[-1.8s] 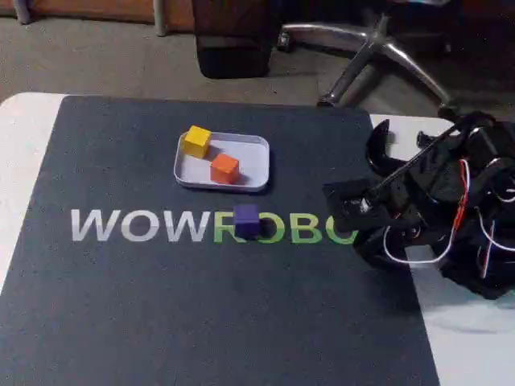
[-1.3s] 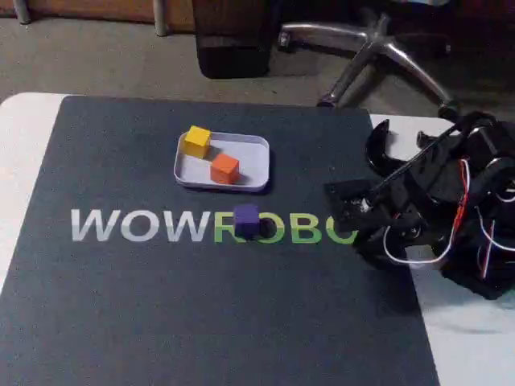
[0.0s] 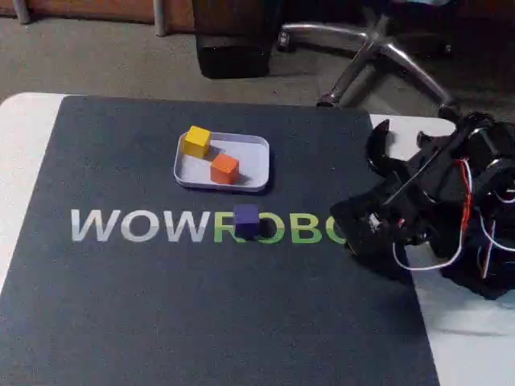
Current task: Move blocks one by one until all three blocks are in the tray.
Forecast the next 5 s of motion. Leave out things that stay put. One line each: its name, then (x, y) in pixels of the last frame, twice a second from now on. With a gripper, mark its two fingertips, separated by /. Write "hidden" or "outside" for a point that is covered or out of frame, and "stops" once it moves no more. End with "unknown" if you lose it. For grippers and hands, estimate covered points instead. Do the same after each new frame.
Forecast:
gripper: (349, 250)/(350, 251) (320, 208)/(321, 210) (334, 174)/(339, 193) (283, 171)/(281, 196) (275, 188)/(275, 220) (257, 208)/(257, 241) (246, 199)/(242, 236) (242, 200)/(237, 237) (241, 210)/(239, 244) (236, 211)/(235, 236) (231, 215)/(230, 234)

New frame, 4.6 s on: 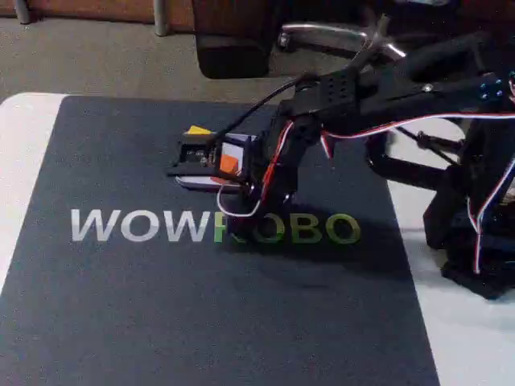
purple cube: (240, 220) (239, 217) (254, 172) (245, 137) (241, 126) (245, 131) (244, 141) (241, 151) stops
orange cube: (224, 169) (224, 169) (224, 169) (224, 169) (224, 169) (224, 169) (224, 169) (211, 166) stops
gripper: (236, 213)/(235, 236) (231, 216)/(230, 233) (242, 176)/(237, 193) (240, 134)/(231, 146) (241, 117)/(230, 130) (239, 127)/(231, 142) (238, 134)/(231, 153) (239, 131)/(229, 168) (275, 174)/(276, 191) (326, 241)/(327, 242) (374, 284)/(375, 285)

